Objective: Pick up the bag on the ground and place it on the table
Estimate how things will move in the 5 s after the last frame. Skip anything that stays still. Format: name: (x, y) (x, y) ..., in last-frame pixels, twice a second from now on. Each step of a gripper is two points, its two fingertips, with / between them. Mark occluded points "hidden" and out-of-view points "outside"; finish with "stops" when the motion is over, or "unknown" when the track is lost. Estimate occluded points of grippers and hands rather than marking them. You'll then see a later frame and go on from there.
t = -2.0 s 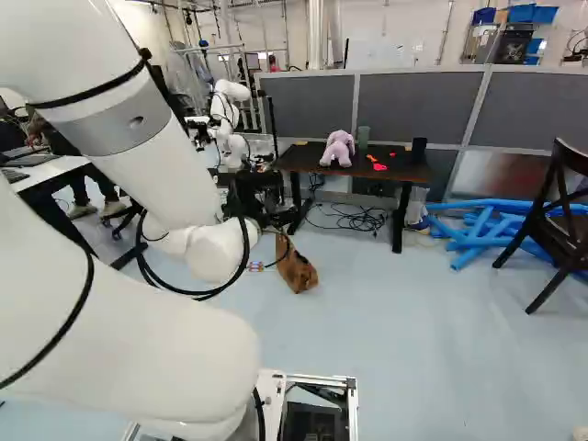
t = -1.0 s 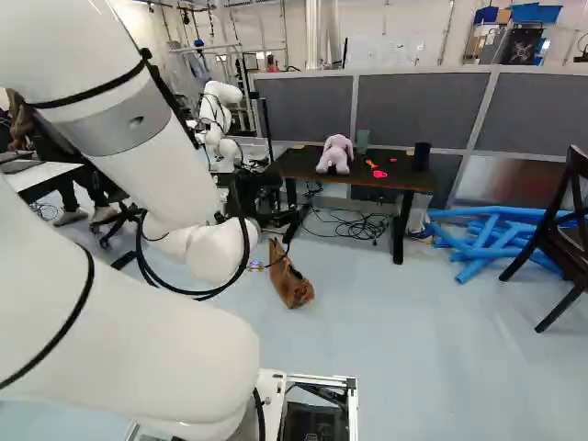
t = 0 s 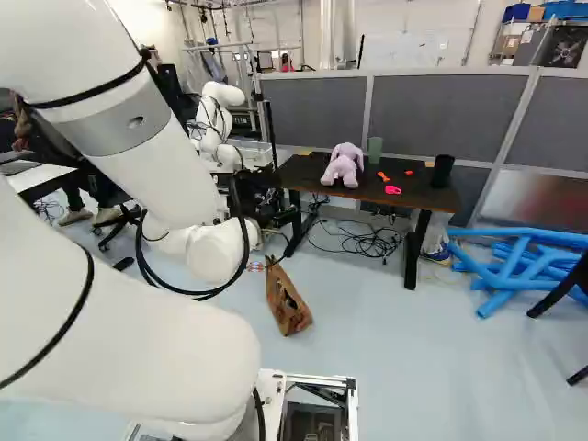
brown paper bag: (288, 300) (293, 315) (292, 327) stops
black two-finger gripper: (207, 235)/(268, 226) (207, 235)/(268, 226) (208, 234)/(269, 225) (218, 232)/(279, 223) (228, 230)/(288, 220) (234, 237)/(293, 229) (240, 247)/(296, 240) (243, 255)/(295, 250) (246, 265)/(295, 259) (249, 275)/(295, 267) (252, 284)/(296, 274)

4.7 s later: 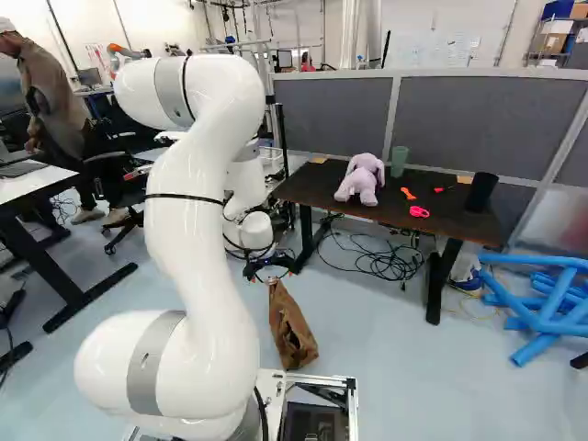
black two-finger gripper: (250, 279)/(296, 271) (253, 287)/(295, 276) (256, 296)/(295, 280) (258, 303)/(295, 285) (261, 310)/(297, 291) (264, 316)/(298, 298) (266, 321)/(299, 303) (269, 323)/(298, 307) (278, 319)/(288, 313) (280, 318)/(286, 314) (279, 314)/(284, 311)

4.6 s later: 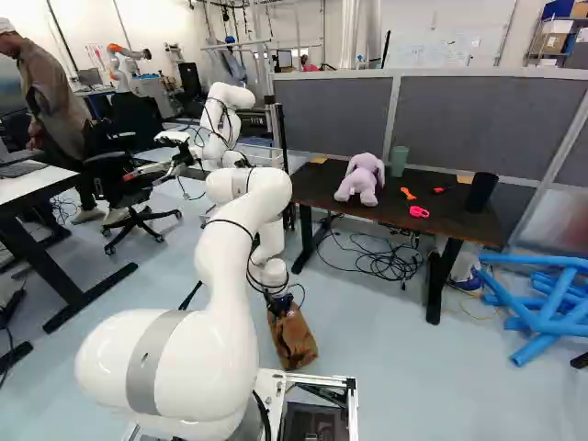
brown paper bag: (292, 333) (290, 332) (288, 330) (288, 330) (287, 332) (286, 333) (283, 334) (281, 333) (280, 329) (279, 322) (278, 314)
black two-finger gripper: (280, 318)/(286, 314) (279, 313)/(284, 310) (277, 309)/(282, 306) (275, 306)/(280, 304) (273, 305)/(278, 303) (270, 304)/(276, 302) (267, 304)/(274, 301) (265, 301)/(273, 300) (263, 294)/(272, 294) (262, 285)/(272, 285) (260, 275)/(271, 276)

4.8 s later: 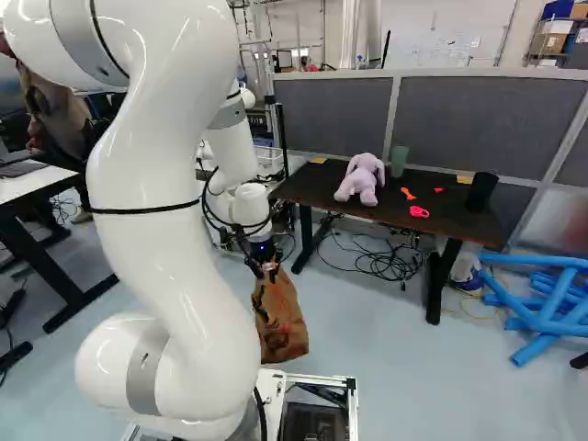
brown paper bag: (278, 318) (278, 308) (278, 299) (277, 290) (276, 282) (274, 274) (272, 265) (270, 256) (268, 247) (266, 237) (264, 224)
black two-finger gripper: (261, 279)/(271, 280) (260, 269)/(270, 270) (259, 258)/(270, 260) (257, 248)/(269, 251) (255, 238)/(267, 242) (253, 228)/(265, 233) (250, 217)/(263, 223) (248, 205)/(261, 212) (245, 194)/(259, 201) (243, 181)/(258, 189) (241, 168)/(257, 176)

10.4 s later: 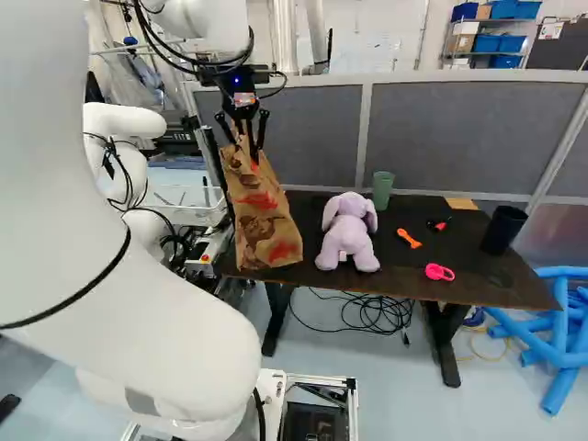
brown paper bag: (261, 208) (261, 208) (264, 202) (261, 196) (261, 194) (267, 197) (272, 202) (275, 209) (275, 211) stops
black two-finger gripper: (237, 148)/(254, 159) (238, 148)/(255, 159) (241, 144)/(258, 156) (240, 140)/(256, 152) (242, 140)/(257, 152) (249, 146)/(263, 157) (254, 153)/(267, 163) (258, 162)/(270, 170) (255, 167)/(276, 174) (251, 172)/(282, 178) (248, 177)/(288, 182)

